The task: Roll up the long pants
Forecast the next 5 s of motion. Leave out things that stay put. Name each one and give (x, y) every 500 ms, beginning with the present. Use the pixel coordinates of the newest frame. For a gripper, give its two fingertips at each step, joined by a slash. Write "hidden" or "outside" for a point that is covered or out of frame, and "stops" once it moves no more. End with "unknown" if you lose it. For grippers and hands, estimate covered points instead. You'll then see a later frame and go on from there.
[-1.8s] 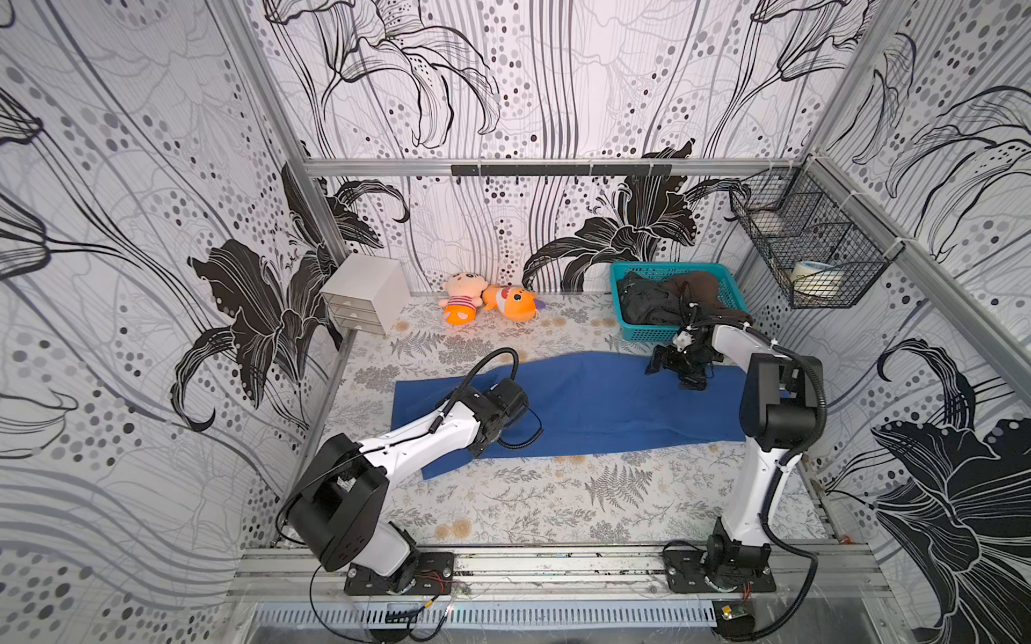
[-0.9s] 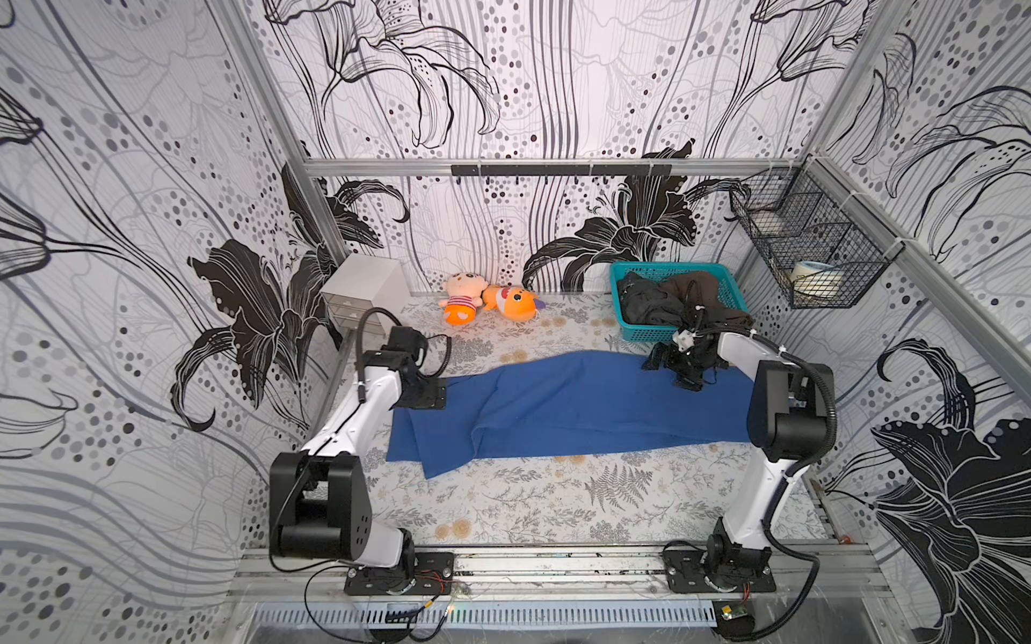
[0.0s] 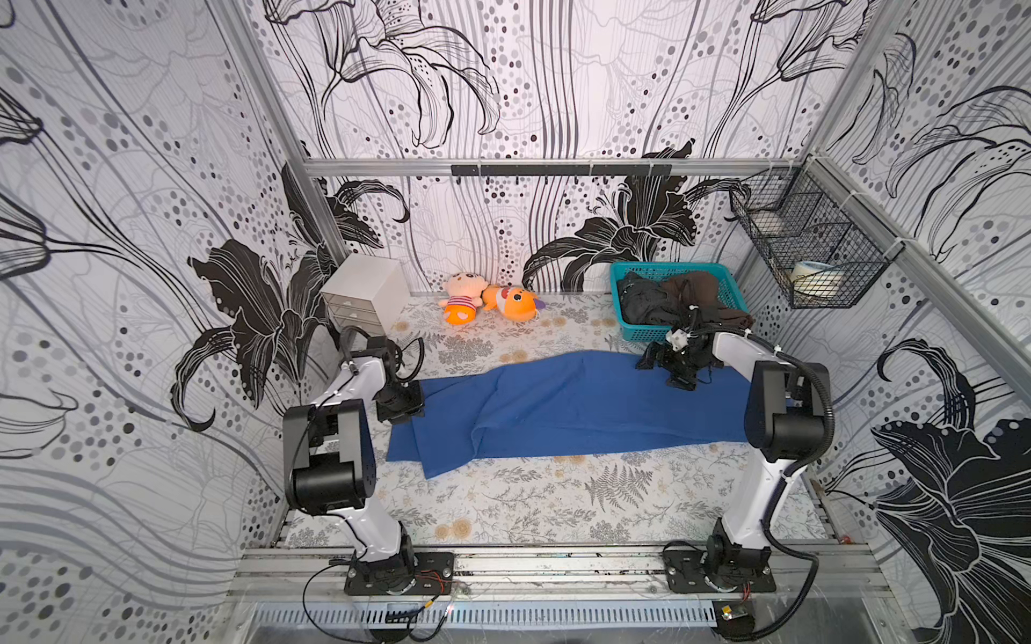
left gripper: (422, 399)/(416, 414) (398, 390)/(391, 402) (393, 385)/(387, 399) (439, 358)/(438, 375) (475, 365)/(475, 384) (504, 403)/(500, 418) (506, 415)/(501, 430) (504, 417)/(499, 431) (504, 420)/(498, 433) (502, 420)/(496, 433) (486, 414)/(484, 430)
right gripper: (644, 353)/(638, 369) (643, 353)/(636, 369) (641, 354)/(635, 370) (628, 367)/(622, 385) (625, 394)/(620, 413) (610, 420)/(617, 439) (601, 431)/(612, 451) (601, 428)/(612, 446) (604, 426)/(614, 442) stops

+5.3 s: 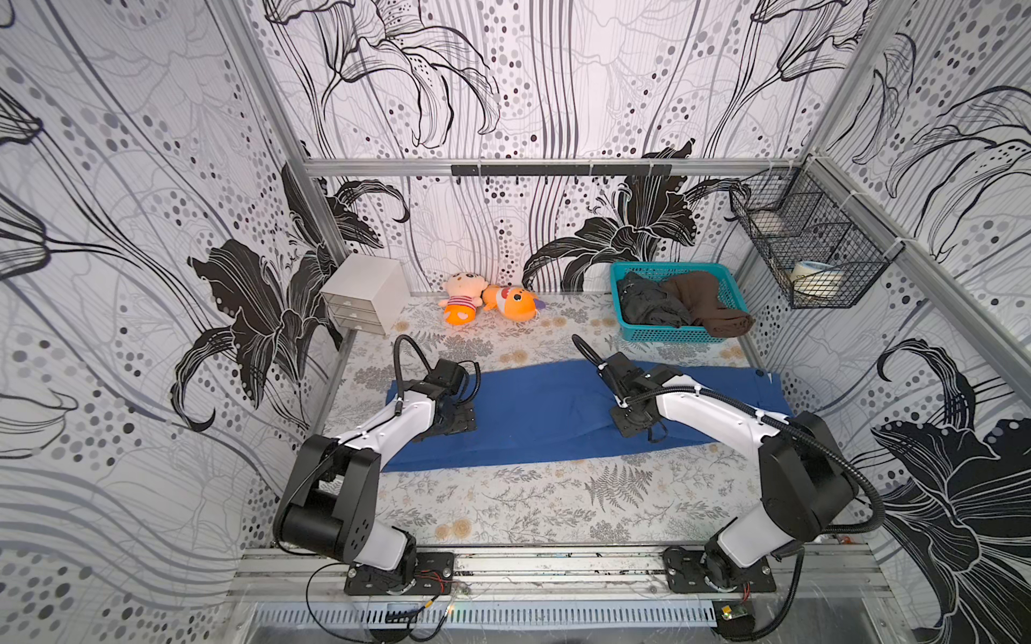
left gripper: (474, 414)/(474, 430) (470, 412)/(470, 428) (467, 409)/(467, 425) (475, 413)/(475, 429) (502, 432)/(498, 448) (503, 443)/(499, 458) (499, 447)/(494, 460) (494, 450)/(488, 463) (488, 453)/(481, 466) (482, 456)/(473, 469) (473, 444)/(468, 457)
right gripper: (614, 420)/(623, 435) (614, 430)/(625, 448) (617, 432)/(627, 450) (627, 406)/(631, 427) (615, 402)/(616, 423) (612, 401)/(614, 422) (611, 401)/(613, 422) (617, 399)/(618, 419) (633, 394)/(634, 414) (649, 389)/(650, 408) (642, 390)/(643, 408)

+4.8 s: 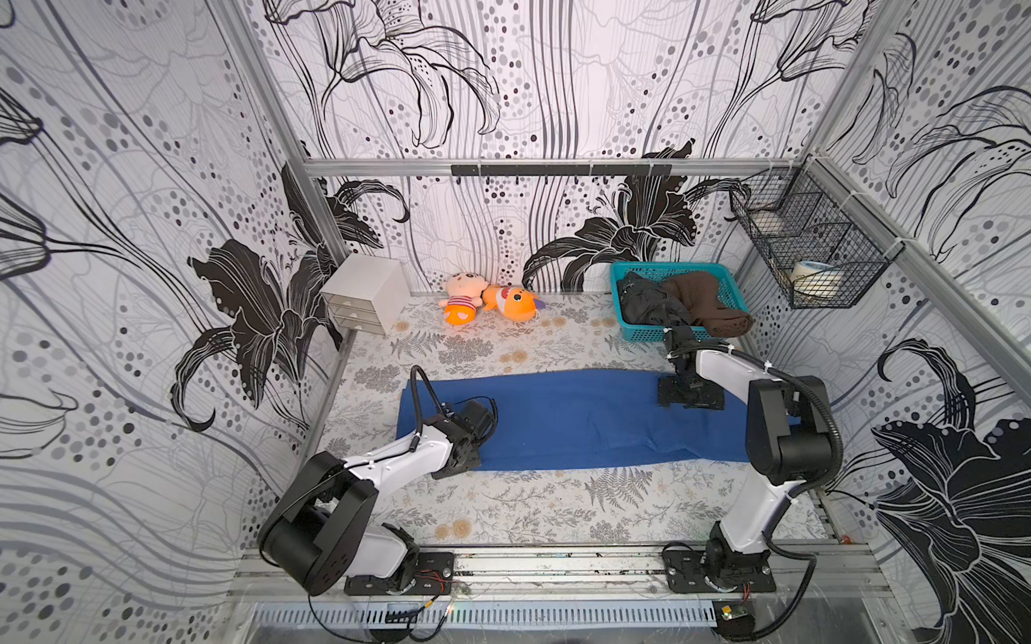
blue long pants: (591, 420) (587, 420) (586, 420) (586, 420) (586, 420) (586, 420) (569, 417) (542, 416) (528, 419) (541, 417) (516, 411)
left gripper: (478, 457)/(469, 470) (465, 424)/(466, 438) (427, 396)/(426, 412) (420, 399)/(413, 414) (423, 404)/(414, 419) (421, 404)/(410, 419) (400, 386)/(389, 402) (367, 375)/(357, 390) (358, 373)/(347, 389) (391, 358)/(382, 373) (350, 353)/(340, 369)
right gripper: (659, 386)/(659, 404) (617, 396)/(619, 415) (597, 400)/(602, 418) (591, 398)/(594, 417) (586, 398)/(590, 417) (585, 397)/(588, 416) (586, 396)/(589, 415) (589, 394)/(591, 413) (592, 391)/(595, 409) (611, 389)/(614, 408) (619, 396)/(622, 415)

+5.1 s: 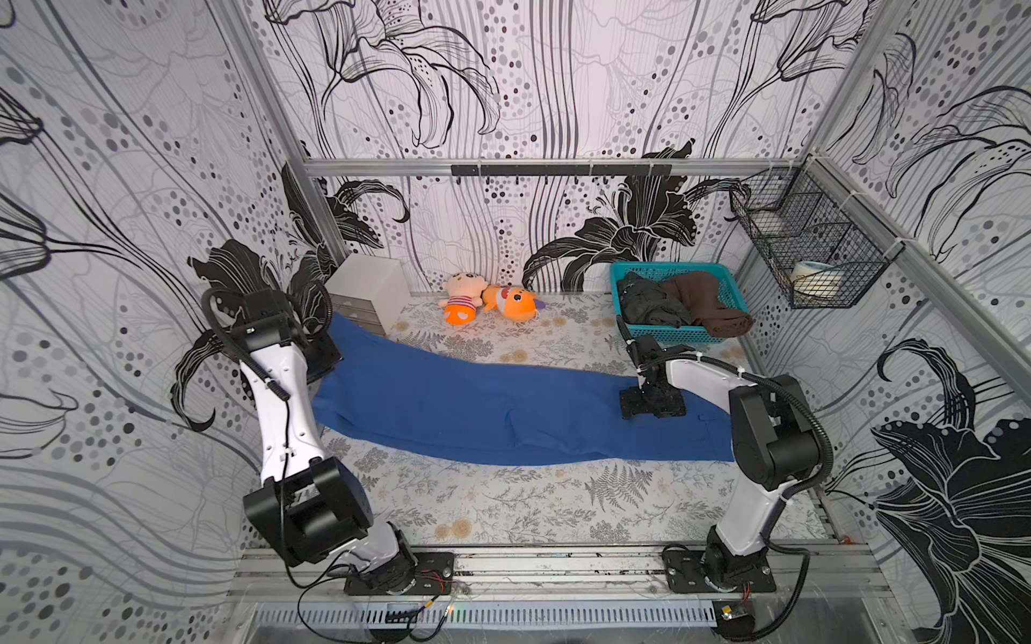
blue long pants: (509, 409) (477, 411) (465, 413) (490, 411) (506, 407) (524, 404) (546, 404) (556, 405) (561, 410) stops
left gripper: (338, 353)/(327, 369) (314, 346)/(304, 362) (315, 337)/(306, 353) (368, 332)/(362, 347) (454, 327)/(447, 342) (535, 325)/(529, 341) (596, 338)/(589, 356) (619, 350)/(613, 366) (633, 366)/(627, 382) (642, 377)/(637, 393) (639, 373)/(638, 389)
right gripper: (620, 398)/(623, 417) (580, 400)/(584, 420) (552, 399)/(557, 418) (582, 379)/(585, 399) (609, 384)/(610, 403) (635, 386)/(634, 405) (656, 378)/(651, 396) (662, 376)/(657, 394) stops

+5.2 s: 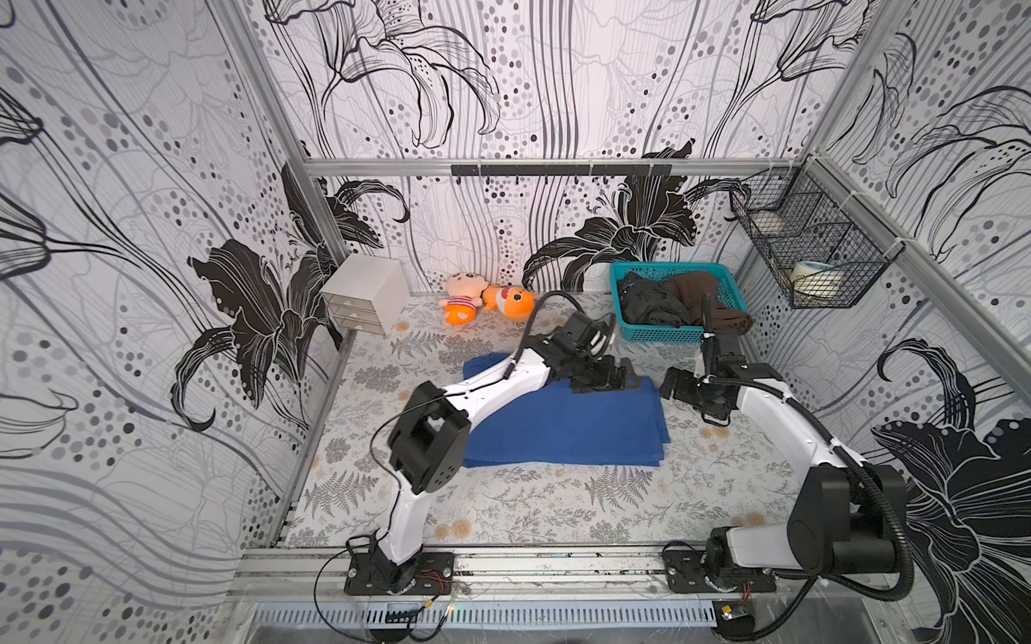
blue long pants: (561, 414) (561, 414) (561, 414) (560, 414) (557, 417) (556, 419) (556, 419) (556, 419) (555, 421) (572, 422) (587, 424)
left gripper: (635, 369)/(636, 385) (537, 364)/(537, 381) (512, 380)/(512, 396) (514, 369)/(513, 385) (516, 398)/(514, 415) (533, 435)/(532, 451) (520, 421)/(519, 437) (506, 407)/(506, 423) (519, 419)/(517, 435) (564, 439)/(561, 457) (581, 426)/(578, 445)
right gripper: (665, 378)/(660, 396) (646, 386)/(642, 403) (622, 397)/(618, 415) (607, 403)/(606, 423) (595, 394)/(597, 413) (574, 361)/(575, 380) (579, 374)/(580, 393) (584, 387)/(584, 407) (577, 375)/(577, 395) (561, 354)/(561, 374) (563, 357)/(563, 377)

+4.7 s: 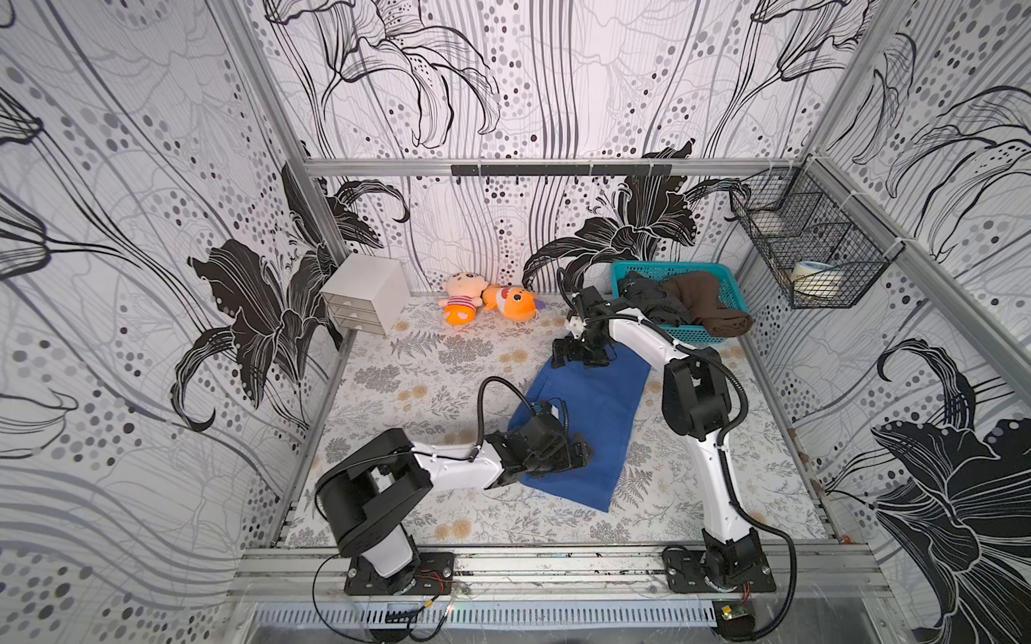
blue long pants: (583, 422) (589, 425) (582, 423) (567, 418) (553, 412) (553, 412) (553, 412) (553, 412) (552, 404) (554, 390) (559, 408)
left gripper: (586, 444)/(583, 464) (577, 414)/(574, 433) (553, 401)/(551, 419) (519, 399)/(519, 418) (485, 396)/(487, 417) (485, 411)/(487, 431) (483, 393)/(485, 414) (477, 386)/(480, 406) stops
right gripper: (554, 348)/(554, 367) (569, 364)/(569, 383) (564, 370)/(565, 389) (544, 370)/(549, 389) (525, 370)/(533, 388) (557, 383)/(569, 401) (546, 496)/(570, 509) (550, 475)/(576, 481) (549, 451)/(577, 453) (547, 438)/(574, 440) (541, 485)/(570, 493)

